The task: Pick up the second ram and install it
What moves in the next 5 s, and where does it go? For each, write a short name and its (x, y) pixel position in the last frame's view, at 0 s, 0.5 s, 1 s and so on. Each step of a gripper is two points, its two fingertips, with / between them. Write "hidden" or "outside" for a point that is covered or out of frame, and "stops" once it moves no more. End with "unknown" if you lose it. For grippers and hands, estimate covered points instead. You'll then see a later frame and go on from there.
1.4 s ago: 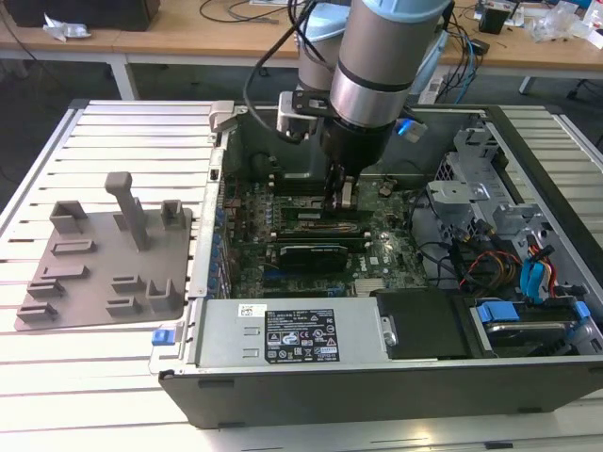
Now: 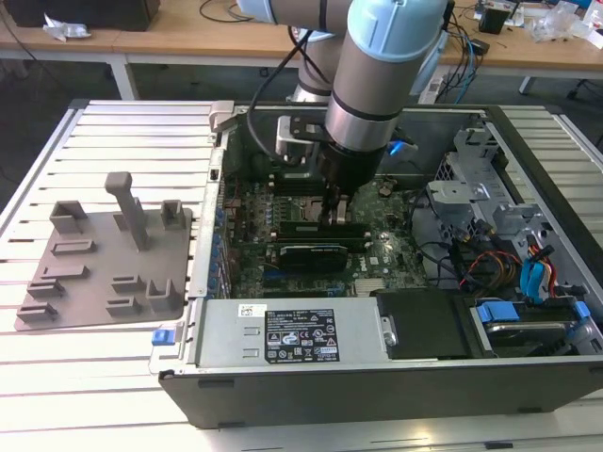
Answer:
robot gripper: (333, 226)/(333, 221) (332, 227)/(332, 222) (332, 227)/(332, 223) (331, 228)/(331, 223) (331, 229)/(331, 224) (331, 229)/(331, 224) (331, 230)/(331, 224) (331, 231)/(331, 224) (334, 219)/(334, 208) (335, 214)/(335, 202) (335, 214)/(335, 202)

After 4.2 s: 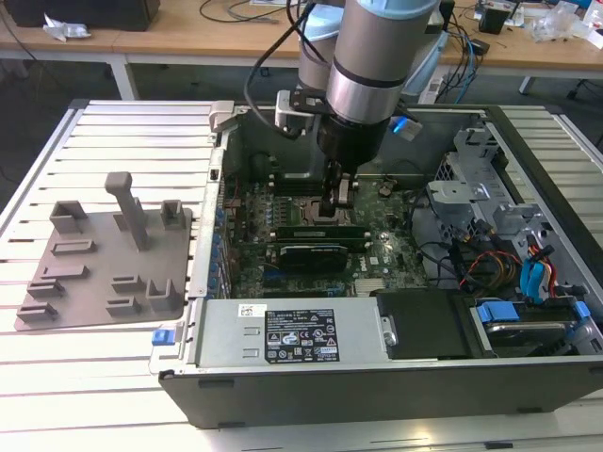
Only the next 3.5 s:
robot gripper: (335, 214)/(335, 202) (335, 214)/(335, 202) (345, 217)/(344, 205) (368, 224)/(367, 213) (359, 226)/(358, 216) (342, 227)/(341, 219) (325, 228)/(324, 221) (308, 229)/(308, 223)

